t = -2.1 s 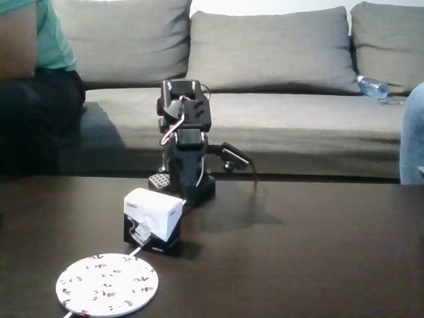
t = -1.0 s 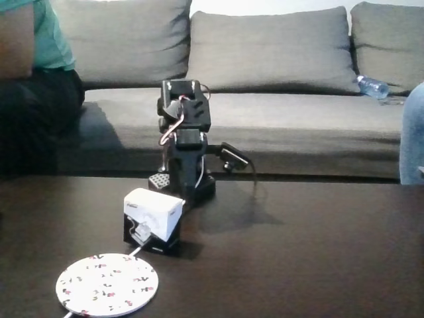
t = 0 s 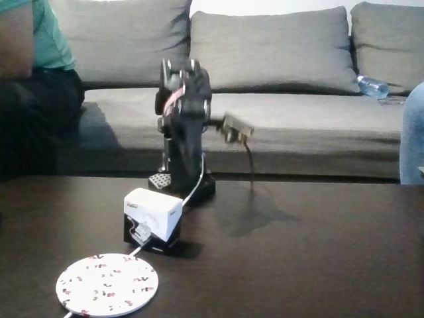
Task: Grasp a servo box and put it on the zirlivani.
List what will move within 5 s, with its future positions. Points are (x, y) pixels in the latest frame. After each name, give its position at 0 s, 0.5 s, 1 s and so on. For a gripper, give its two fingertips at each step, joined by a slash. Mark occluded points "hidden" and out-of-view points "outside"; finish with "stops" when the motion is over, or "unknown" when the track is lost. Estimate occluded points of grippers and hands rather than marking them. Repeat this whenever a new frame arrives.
black and white servo box: (152, 221) (152, 221) (152, 221) (152, 221) (152, 221) (152, 221) (152, 221) (152, 221) (152, 221) (155, 219) (162, 217)
gripper: (194, 172)/(196, 170) (176, 145)/(176, 142) (152, 163)/(146, 165) (156, 170)/(150, 175) (156, 170)/(149, 176) (150, 168)/(141, 176) (147, 183)/(137, 192) (148, 189)/(137, 200) (148, 195)/(137, 207) (148, 203)/(136, 214) (156, 201)/(147, 213)

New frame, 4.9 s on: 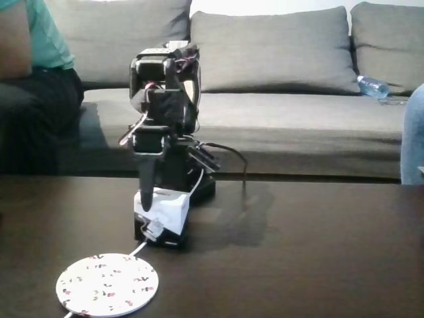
black and white servo box: (161, 217) (162, 210) (153, 196) (133, 194) (106, 217) (100, 231) (96, 232) (95, 235) (82, 251) stops
gripper: (156, 201)/(147, 213) (155, 200)/(149, 207) (150, 168)/(144, 171) (133, 174)/(123, 178) (101, 206)/(85, 215) (96, 213)/(79, 223) (95, 213)/(74, 225) (95, 213)/(73, 225) (95, 212)/(66, 229) (108, 176)/(97, 179) (151, 162)/(151, 162)

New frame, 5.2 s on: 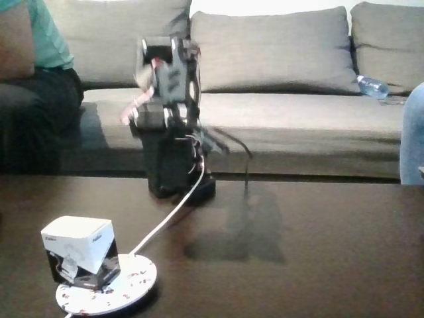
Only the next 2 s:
gripper: (156, 190)/(156, 190) (163, 203)/(163, 203) (168, 207)/(168, 207) stops

